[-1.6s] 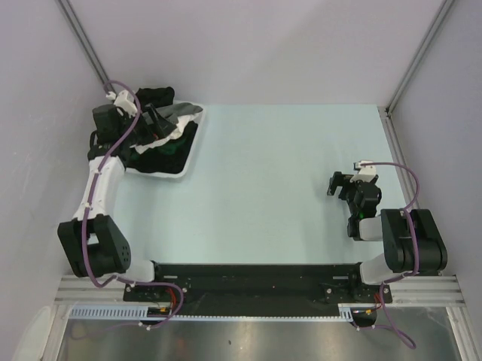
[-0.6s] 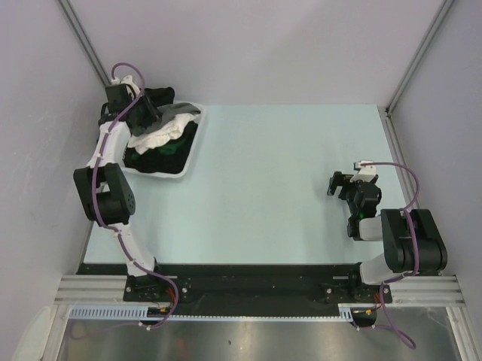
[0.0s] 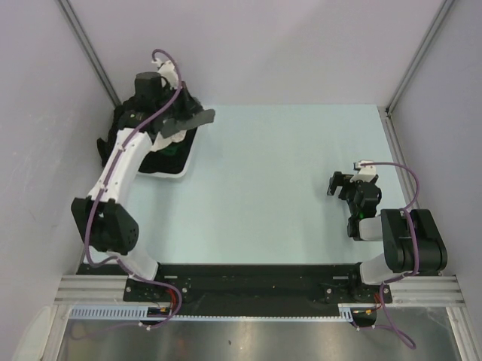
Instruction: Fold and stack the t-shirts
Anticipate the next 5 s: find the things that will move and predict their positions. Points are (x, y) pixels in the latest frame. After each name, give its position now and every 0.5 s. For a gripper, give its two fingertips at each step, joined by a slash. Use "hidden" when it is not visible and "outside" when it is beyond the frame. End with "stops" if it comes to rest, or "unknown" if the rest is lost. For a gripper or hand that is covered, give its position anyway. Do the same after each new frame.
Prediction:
gray t-shirt: (178, 120) (222, 149) (266, 178) (268, 184) (261, 184) (257, 185) stops
robot's left gripper: (201, 107)/(201, 107) (252, 137)/(252, 137) (290, 155)/(290, 155) (285, 152)/(285, 152) (235, 141)/(251, 147) (207, 147)/(225, 152) (171, 116)/(192, 116) (161, 108)/(179, 103) (154, 83)/(174, 77) (155, 114)/(171, 106) (151, 103)/(165, 96)

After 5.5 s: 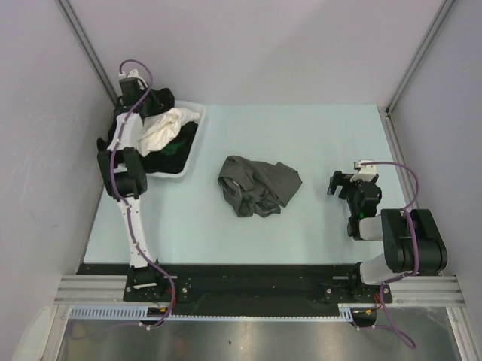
black t-shirt: (133, 119) (135, 100) (144, 94) (157, 98) (163, 117) (164, 137) stops
robot's left gripper: (162, 104)/(162, 104) (159, 74)/(159, 74) (169, 58)/(169, 58) (168, 52)/(168, 52) (166, 118)/(166, 118) (141, 119)/(141, 119) (121, 107)/(121, 107) (131, 122)/(131, 122) (131, 126)/(141, 123) (124, 101)/(142, 95) (140, 114)/(140, 114)

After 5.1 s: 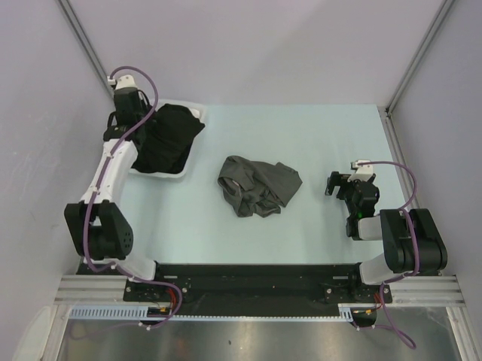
black t-shirt: (161, 136) (160, 130) (159, 126) (160, 133) (162, 136) (159, 136) (156, 137) (155, 137) (151, 137) (134, 136) (126, 137)
white laundry basket: (161, 139) (161, 139) (161, 140) (160, 141) (160, 141) (160, 141) (160, 141) (159, 140) (157, 140) (140, 139) (131, 140)
robot's left gripper: (144, 117)/(144, 117) (162, 118)/(162, 118) (164, 122)/(164, 122) (163, 122)/(169, 120) (166, 106)/(178, 103) (207, 114)/(215, 113) (218, 138)/(219, 138) (214, 143)/(214, 143) (201, 145)/(201, 145) (187, 143)/(187, 143) (167, 141)/(167, 141)

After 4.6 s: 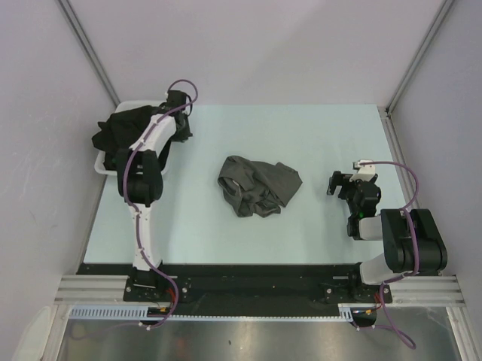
gray t-shirt: (257, 185) (257, 185) (257, 185) (257, 185) (257, 185) (257, 185) (257, 185) (257, 185) (257, 185) (259, 182) (252, 167)
black t-shirt: (131, 136) (125, 138) (119, 139) stops
white laundry basket: (137, 139) (130, 140) (123, 140) stops
robot's left gripper: (182, 141)/(182, 141) (165, 141)/(165, 141) (165, 141)/(167, 140) (185, 137)/(193, 136) (225, 161)/(233, 161) (241, 174)/(248, 176) (242, 183)/(250, 186) (241, 188)/(250, 191) (247, 186)/(247, 186) (248, 158)/(248, 158) (216, 113)/(216, 113)
robot's right gripper: (331, 177)/(355, 179) (331, 177)/(355, 179) (331, 177)/(355, 179) (331, 177)/(355, 179) (331, 177)/(355, 179) (331, 177)/(355, 179) (331, 177)/(355, 179) (331, 177)/(355, 179) (332, 177)/(356, 179) (334, 151)/(360, 154) (311, 138)/(338, 137)

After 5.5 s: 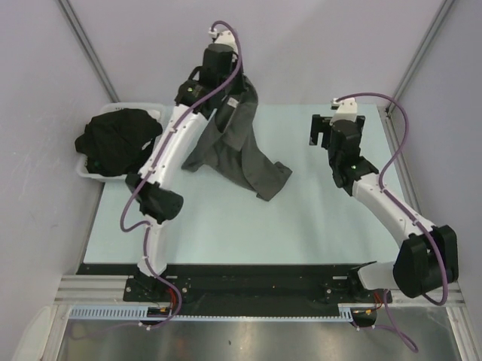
gray t-shirt: (236, 146) (288, 144) (204, 97) (230, 123) (259, 150) (259, 162) (254, 167) stops
robot's left gripper: (243, 80)/(243, 80) (299, 80)/(299, 80) outside (257, 55)/(257, 55) (278, 105)/(278, 105) (273, 107)/(281, 109) (239, 128)/(249, 131) stops
robot's right gripper: (318, 128)/(346, 129) (333, 132)/(361, 135) (323, 139)/(351, 141) (323, 139)/(351, 141) (330, 133)/(359, 135) (324, 141)/(352, 141) (314, 161)/(340, 161) (305, 169)/(328, 172) (298, 175)/(320, 178) (295, 181)/(316, 185) (294, 184)/(314, 187)

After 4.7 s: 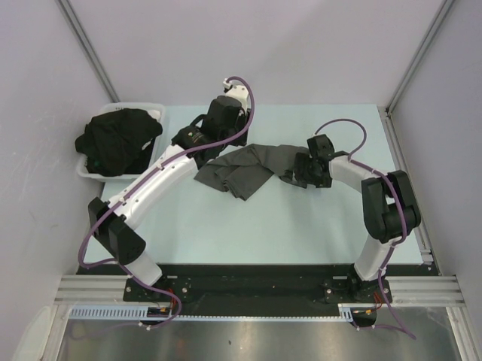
gray t-shirt: (254, 167) (254, 167) (254, 167) (255, 167) (264, 162) (280, 158) stops
robot's left gripper: (236, 129)/(246, 132) (235, 129)/(245, 131) (234, 128)/(244, 130) (234, 128)/(244, 130) (230, 141)/(240, 144) (231, 147)/(240, 149) (227, 186)/(237, 188) (225, 196)/(237, 197) (224, 205)/(236, 206) (227, 204)/(239, 204) (232, 202)/(232, 202)
robot's right gripper: (294, 183)/(315, 186) (295, 184)/(313, 187) (298, 184)/(308, 185) (302, 184)/(302, 184) (319, 155)/(319, 155) (342, 113)/(342, 113) (337, 124)/(337, 124) (336, 126)/(336, 126) stops

